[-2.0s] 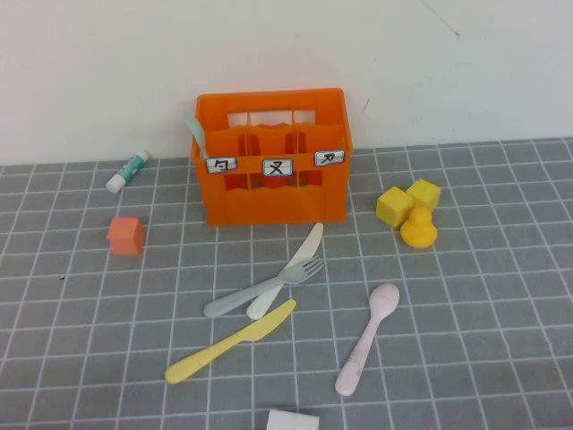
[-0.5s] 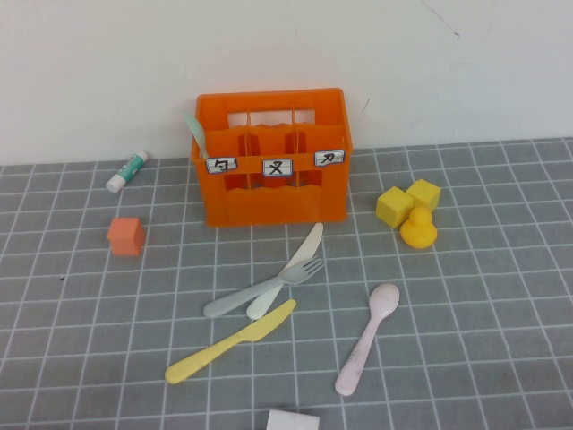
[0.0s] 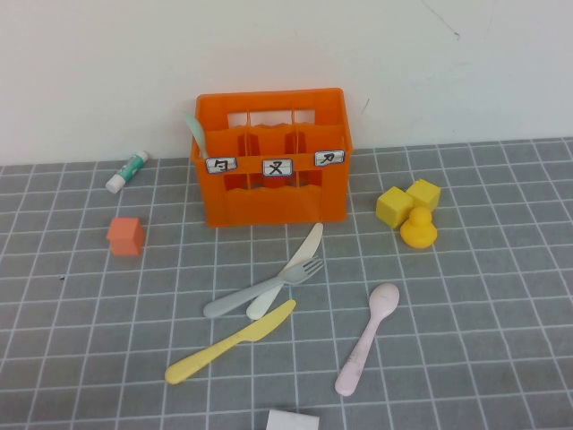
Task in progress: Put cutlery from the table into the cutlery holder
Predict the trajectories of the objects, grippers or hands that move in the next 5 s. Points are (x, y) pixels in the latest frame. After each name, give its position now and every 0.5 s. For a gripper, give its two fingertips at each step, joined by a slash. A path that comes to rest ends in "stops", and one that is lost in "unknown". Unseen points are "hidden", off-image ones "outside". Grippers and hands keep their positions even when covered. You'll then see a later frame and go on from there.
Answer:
yellow plastic knife: (230, 342) (230, 342) (230, 342) (230, 342) (230, 342) (230, 342) (230, 342) (230, 342) (230, 342) (229, 353) (223, 232)
robot's left gripper: outside outside outside outside (50, 353)/(50, 353) (172, 313)/(197, 345) (205, 343)/(228, 375) (242, 320)/(259, 342) (242, 352)/(258, 374) (247, 358)/(252, 364) (246, 252)/(254, 258)

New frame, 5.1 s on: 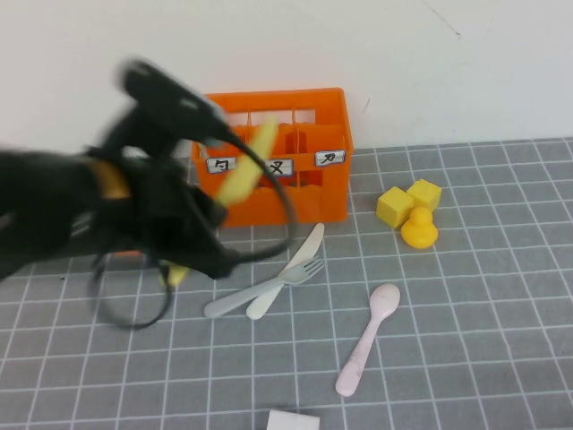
yellow plastic knife: (221, 201) (190, 90) (252, 59) (291, 43) (318, 84) (333, 143) stops
robot's left gripper: (237, 221)/(245, 227) (198, 99)/(209, 101) (274, 84)/(283, 86) (318, 64)/(326, 65) (341, 108)/(348, 109) (327, 125)/(360, 134) (290, 69)/(292, 70) (244, 284)/(244, 284) (202, 270)/(226, 296) (247, 285)/(264, 313) (259, 286)/(275, 314)

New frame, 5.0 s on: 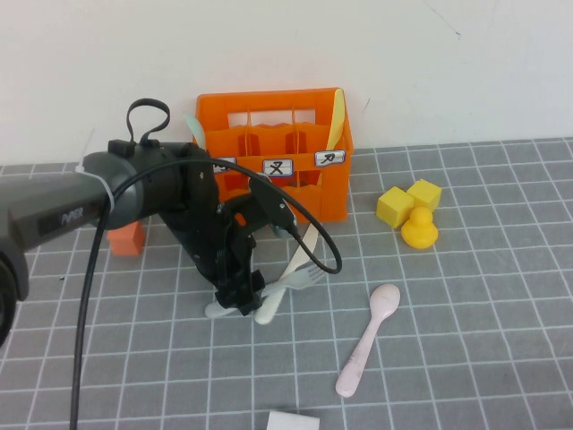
gray plastic fork: (269, 289) (269, 289) (243, 254) (218, 224) hidden (65, 110) (161, 86) (247, 68) (258, 74) (258, 132) (258, 167)
robot's left gripper: (259, 286)/(275, 314) (267, 305)/(273, 315) (261, 268)/(271, 278) (106, 171)/(125, 177) outside/(22, 138) (94, 150)/(112, 151) (194, 124)/(209, 124) (278, 104)/(291, 105) (285, 109)/(297, 109) (285, 130)/(304, 131) (305, 97)/(309, 98)

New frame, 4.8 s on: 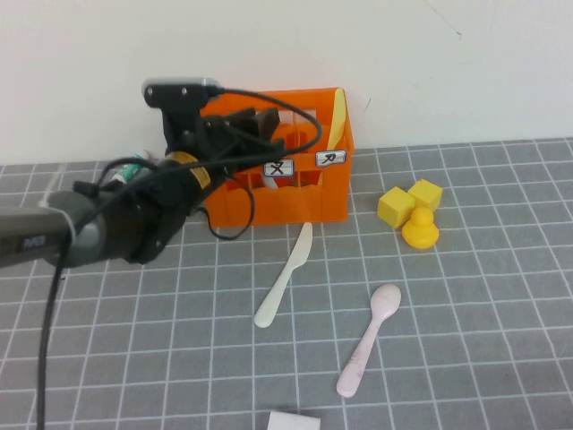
robot's left gripper: (287, 122)/(305, 121) (289, 118)/(289, 118) (177, 207)/(177, 207) (80, 255)/(80, 255) outside outside outside outside outside outside outside

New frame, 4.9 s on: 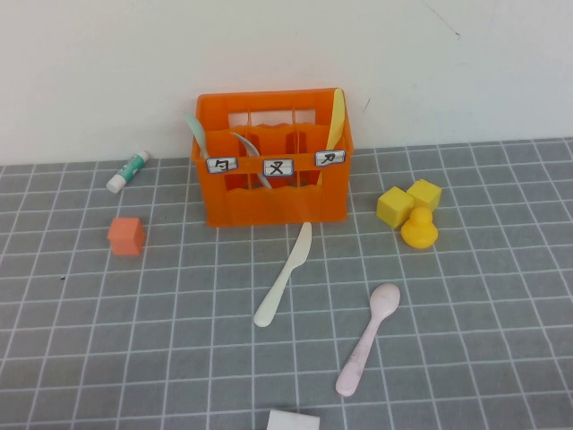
pink plastic spoon: (368, 338) (368, 338) (368, 338) (368, 338) (368, 338) (368, 338) (368, 338) (380, 338) (331, 229) (282, 119) (229, 76)
robot's right gripper: outside outside outside outside (506, 362)/(506, 362) (372, 312)/(400, 308) (349, 335)/(385, 337) (373, 334)/(384, 333) (326, 252)/(335, 249) (267, 126)/(277, 121) (234, 63)/(244, 58)

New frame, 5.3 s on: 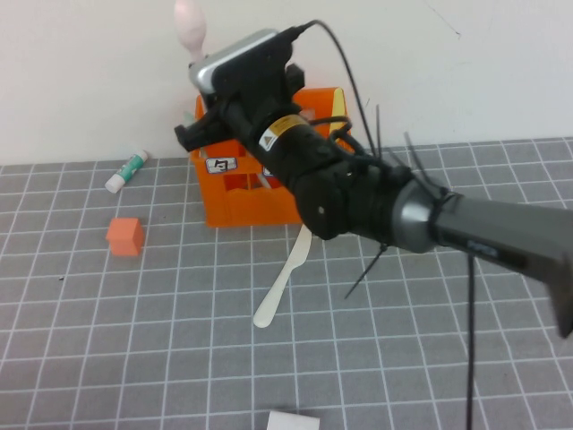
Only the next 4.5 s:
pink plastic spoon: (197, 60) (205, 103) (212, 151) (213, 161) stops
white plastic knife: (285, 275) (285, 275) (285, 275) (285, 275) (285, 275) (285, 275) (281, 279) (265, 303) (226, 252) (177, 162)
robot's right gripper: (200, 70)/(209, 65) (202, 108)/(214, 102) (207, 120)/(221, 112) (277, 212)/(294, 209) (295, 264)/(311, 263) (277, 274)/(295, 275) (271, 283)/(290, 283) (264, 309)/(273, 305) (228, 261)/(236, 254) (181, 173)/(190, 166)

